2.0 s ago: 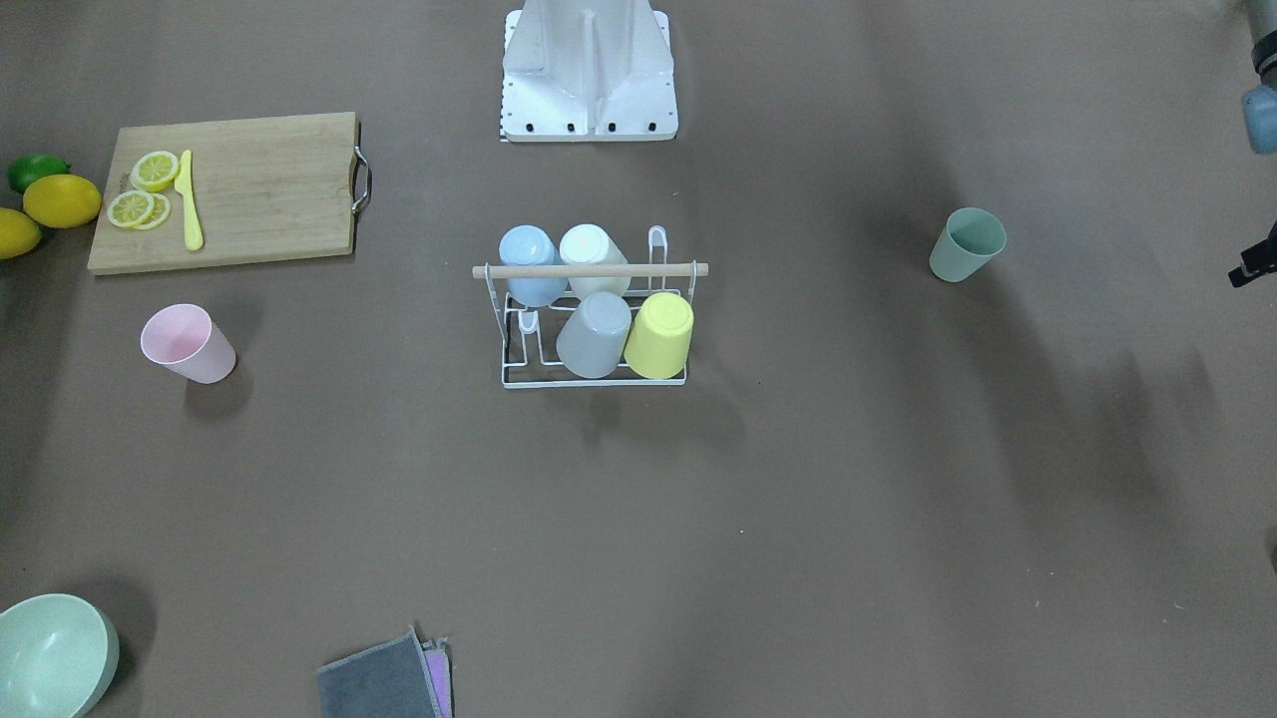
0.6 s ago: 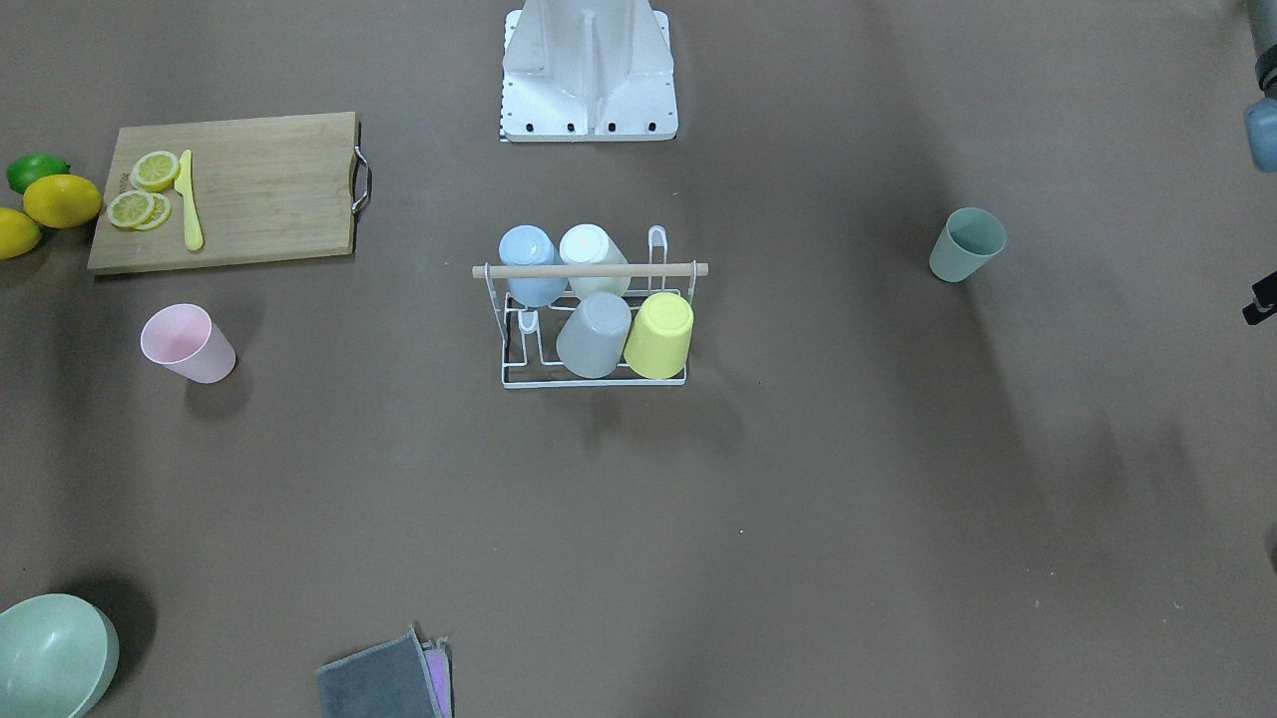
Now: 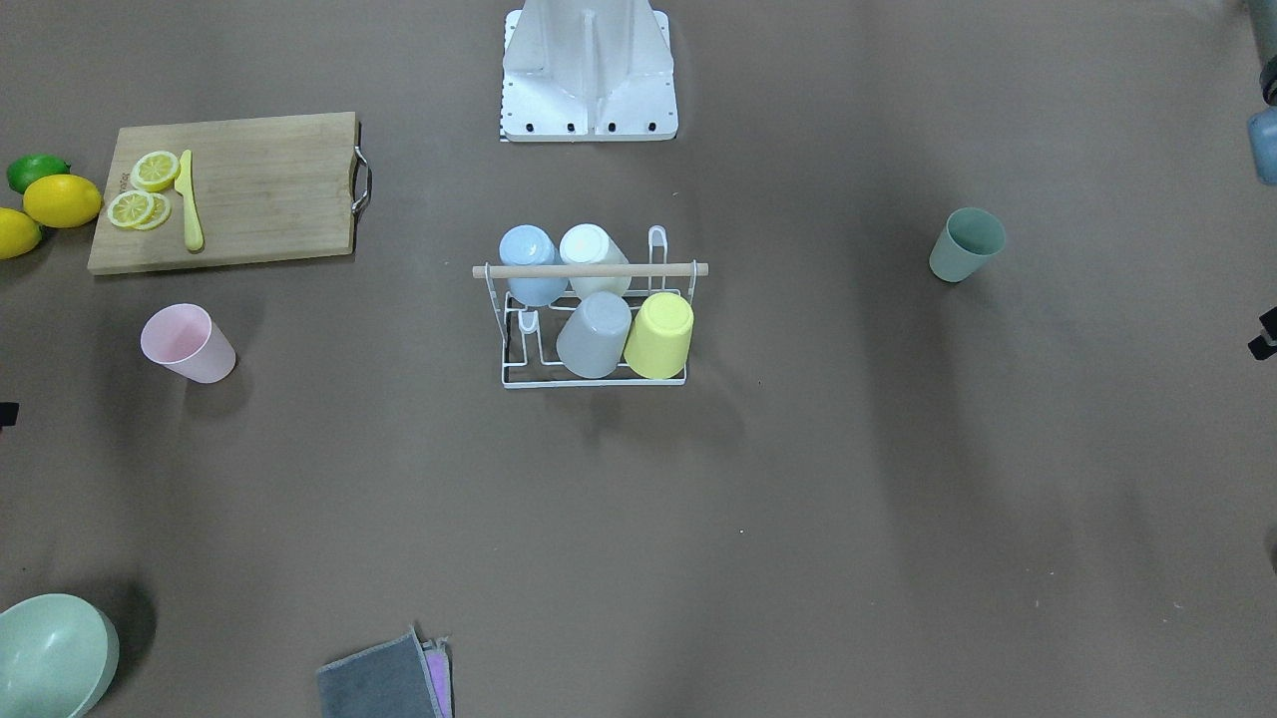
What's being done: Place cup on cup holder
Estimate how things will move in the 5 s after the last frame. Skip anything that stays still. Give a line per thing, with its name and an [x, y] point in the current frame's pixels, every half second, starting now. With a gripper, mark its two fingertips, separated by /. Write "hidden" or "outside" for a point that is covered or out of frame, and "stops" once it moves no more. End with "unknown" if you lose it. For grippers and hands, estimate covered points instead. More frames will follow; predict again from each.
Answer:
robot's left gripper: outside/[1257, 361] outside/[1275, 430] outside outside/[1271, 411] [1229, 374]/[1139, 383] [1152, 344]/[1071, 349] [1088, 316]/[1013, 320] [1049, 299]/[979, 302] [1023, 288]/[956, 290] [1007, 274]/[942, 275] [999, 262]/[935, 263]
robot's right gripper: [37, 417]/outside [157, 427]/[72, 422] [194, 415]/[116, 418] [210, 410]/[134, 410] [215, 399]/[139, 397] [224, 385]/[150, 386] [236, 375]/[164, 376] [242, 367]/[171, 366] [242, 363]/[172, 360] [240, 355]/[181, 352] [241, 352]/[190, 349]

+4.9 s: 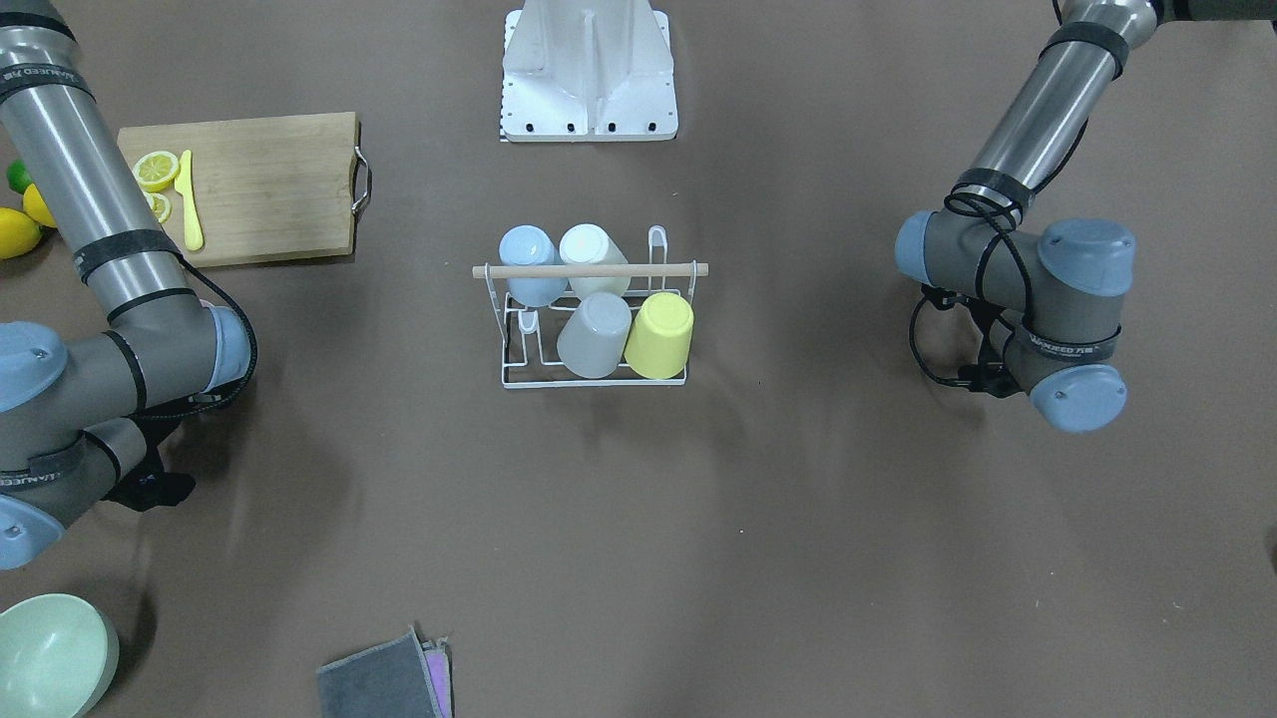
pink cup: hidden hidden hidden hidden [226, 418] [226, 438] [248, 442] [292, 431] [372, 397] [452, 362] [521, 331]
green cup: hidden hidden hidden hidden hidden [1115, 377] [1126, 408] [1106, 425] [964, 341] [822, 257] [698, 187]
robot's left gripper: [1001, 264]/[936, 265] [994, 253]/[931, 255] [972, 246]/[927, 247] [970, 249]/[925, 252] [1014, 282]/[968, 287] [1089, 353]/[1042, 359] [1121, 436]/[1073, 439] [1135, 487]/[1084, 466] [1038, 351]/[992, 276] [860, 253]/[824, 177] [696, 222]/[659, 163]
robot's right gripper: [241, 352]/[189, 349] [228, 363]/[177, 361] [209, 387]/[165, 399] [239, 408]/[210, 436] [258, 400]/[248, 441] [246, 406]/[256, 469] [251, 408]/[264, 483] [319, 392]/[331, 464] [415, 362]/[429, 429] [496, 320]/[514, 377] [526, 294]/[546, 347]

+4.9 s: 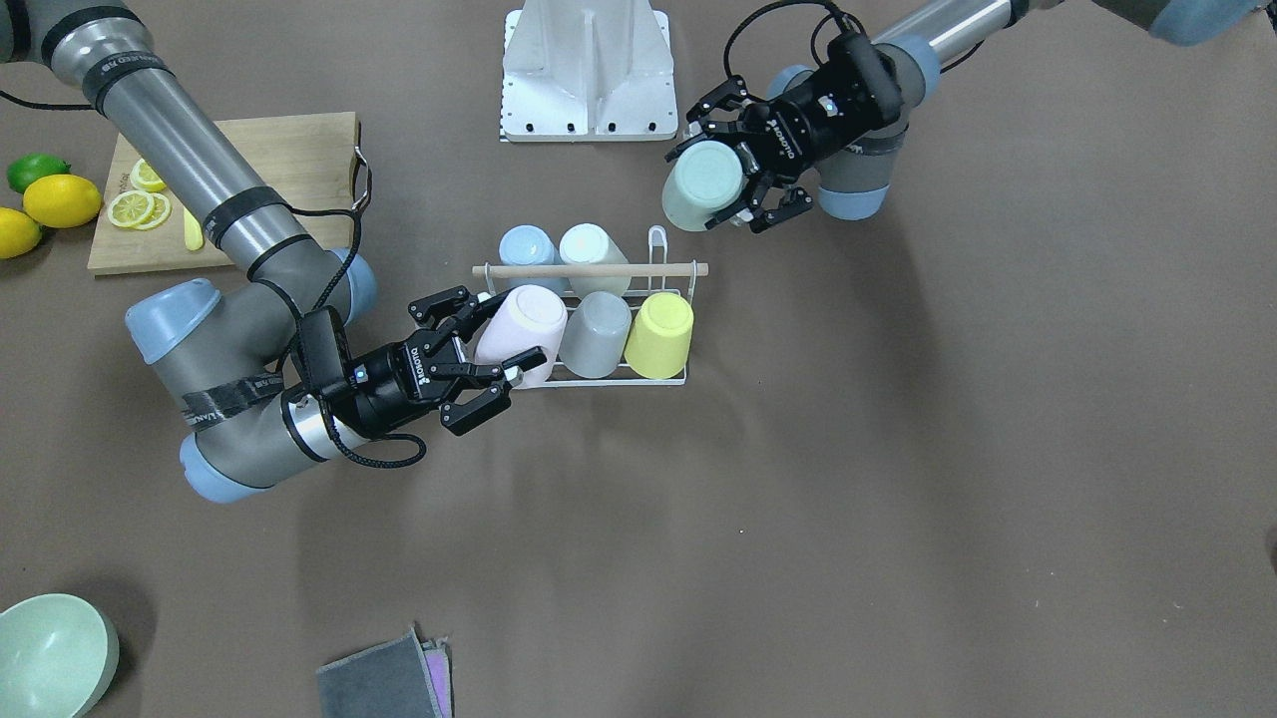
green cup: [700, 185] [685, 199] [671, 212] [663, 228] [661, 246] [657, 255] stops
robot's left gripper: [710, 222]/[674, 162] [658, 237]/[621, 185] [664, 250]/[626, 200] [667, 253]/[630, 204] [683, 259]/[632, 199] [713, 249]/[650, 181] [870, 362]/[766, 316] [1204, 493]/[1069, 486] outside outside outside/[1237, 354]
robot's right gripper: [525, 297]/[545, 349] [531, 279]/[552, 332] [538, 267]/[559, 320] [536, 266]/[555, 318] [522, 259]/[548, 331] [505, 259]/[530, 336] [470, 263]/[508, 354] [393, 323]/[439, 393] [303, 404]/[346, 424] [306, 387]/[303, 391] [317, 317]/[284, 321]

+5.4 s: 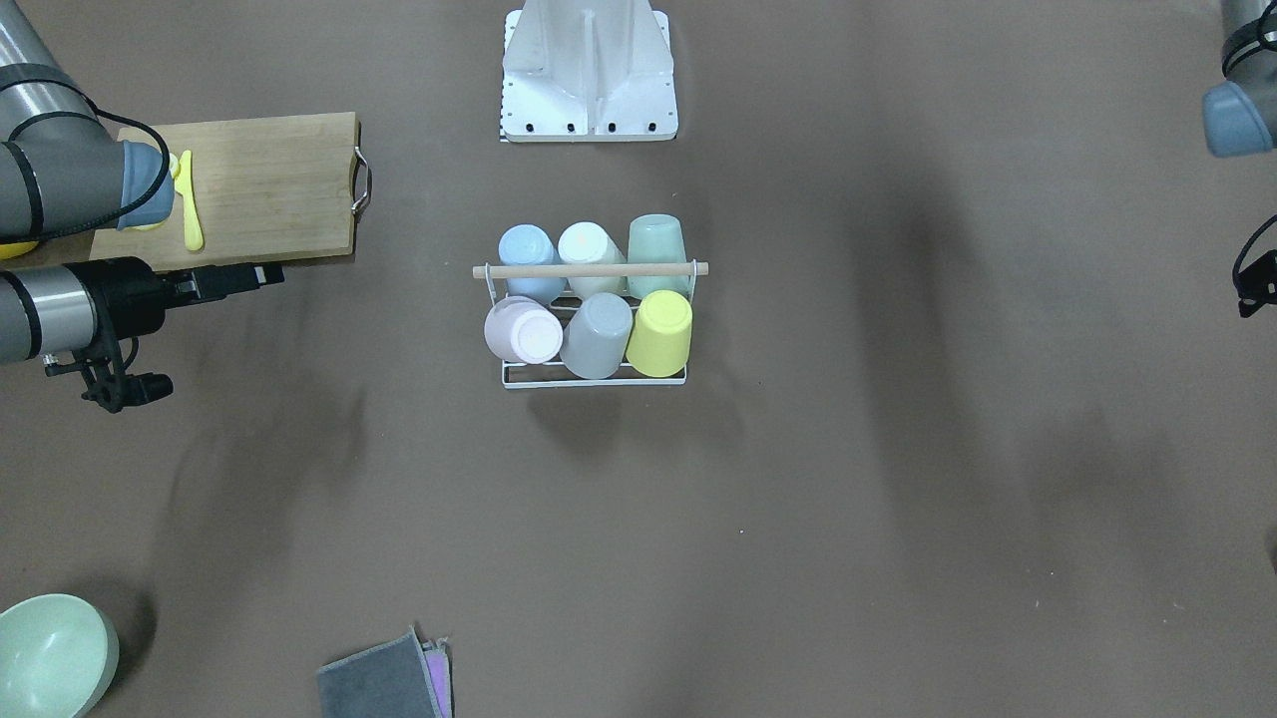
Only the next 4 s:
robot's left gripper: outside/[1246, 314] outside/[1230, 303] outside/[1222, 303] outside/[1222, 306] outside/[1210, 286] outside/[1211, 270] outside/[1262, 217] stops
robot's right gripper: [283, 273]/[237, 282] [182, 255]/[118, 269] [64, 248]/outside outside outside outside stops

